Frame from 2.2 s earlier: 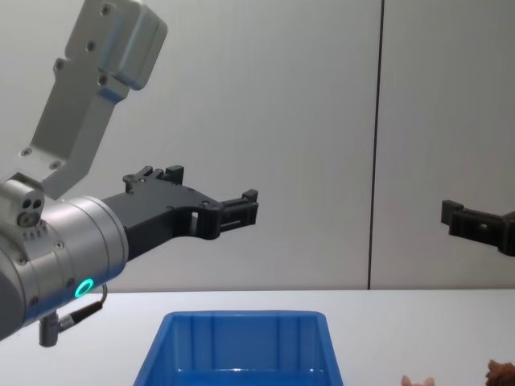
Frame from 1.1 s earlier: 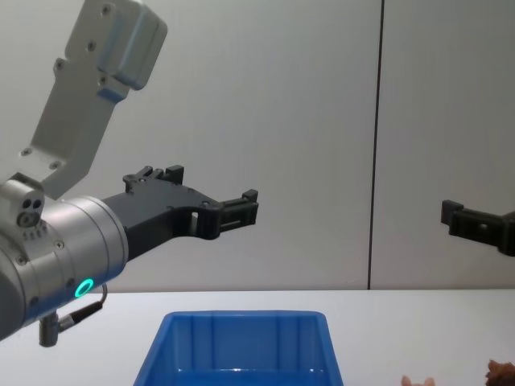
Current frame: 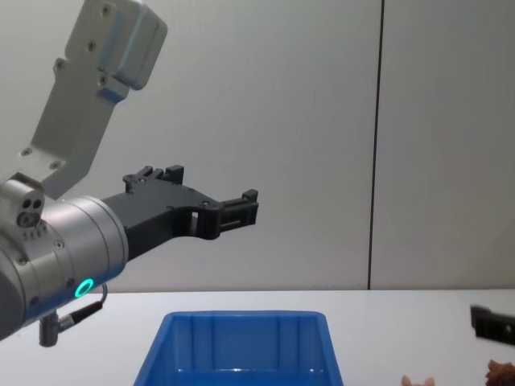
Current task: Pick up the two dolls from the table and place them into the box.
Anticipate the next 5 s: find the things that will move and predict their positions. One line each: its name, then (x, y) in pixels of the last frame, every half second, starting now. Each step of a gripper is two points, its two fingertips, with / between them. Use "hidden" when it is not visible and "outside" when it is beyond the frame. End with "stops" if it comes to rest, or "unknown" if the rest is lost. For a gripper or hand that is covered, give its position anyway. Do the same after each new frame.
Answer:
brown toy lion: (503, 380) (503, 380) (503, 380) (499, 380) (491, 374) (471, 330) (408, 291) (322, 290) (283, 321) (256, 359) (240, 382)
robot's right gripper: (481, 315)/outside (497, 372)/outside outside outside outside (469, 359)/(490, 353) (408, 318)/(428, 310) (319, 321)/(336, 311) (239, 349)/(265, 330) (230, 355)/(283, 321) (280, 328)/(343, 297)

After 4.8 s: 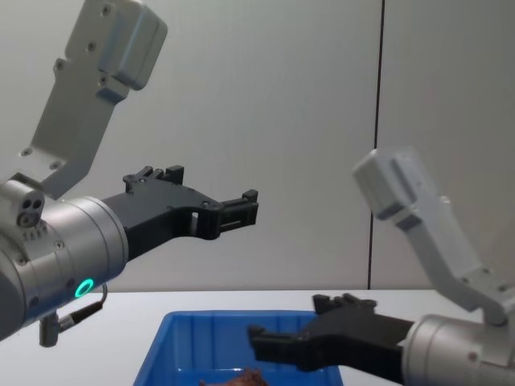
brown toy lion: (240, 382) (240, 382) (240, 382) (240, 382) (240, 382) (240, 382) (240, 382) (240, 382) (237, 382) (229, 382) (222, 381)
pink toy pig: hidden (418, 384) (418, 384) (418, 384) (417, 384) (412, 384) (409, 381) (400, 348) (375, 328) (333, 354) (291, 381)
robot's right gripper: (256, 339)/(316, 306) (318, 324)/(383, 296) (364, 348)/(434, 323) (376, 384)/(450, 360) outside outside outside (400, 372)/(429, 363) (357, 323)/(385, 314) (284, 320)/(309, 310) (235, 329)/(289, 310)

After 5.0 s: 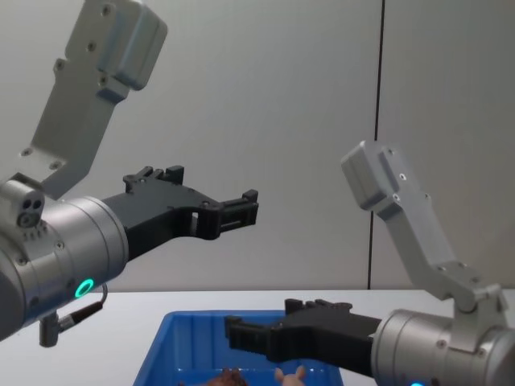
robot's left gripper: (179, 171)/(250, 194) (179, 171)/(250, 194) (179, 171)/(250, 194) (179, 171)/(250, 194) (162, 184)/(232, 205) (109, 221)/(181, 240) (63, 270)/(135, 289) (36, 313)/(108, 332) (30, 342)/(100, 362) (35, 376)/outside outside
robot's right gripper: (235, 329)/(289, 310) (272, 316)/(337, 296) (345, 321)/(415, 303) (387, 330)/(462, 314) (399, 333)/(475, 317) (403, 334)/(480, 318) stops

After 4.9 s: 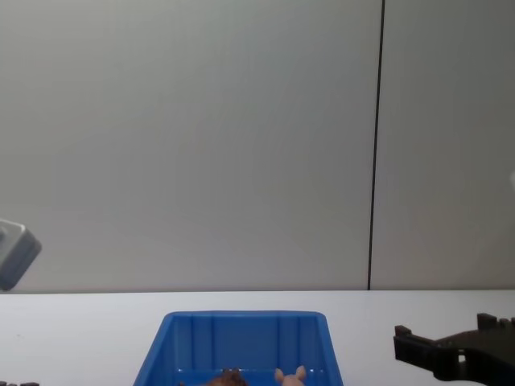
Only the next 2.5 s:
rounded blue toy: hidden hidden hidden (78, 373) (113, 316) (157, 269)
robot's left gripper: outside outside outside (80, 372)/(95, 377) (111, 287)/(125, 292) (165, 235)/(180, 241)

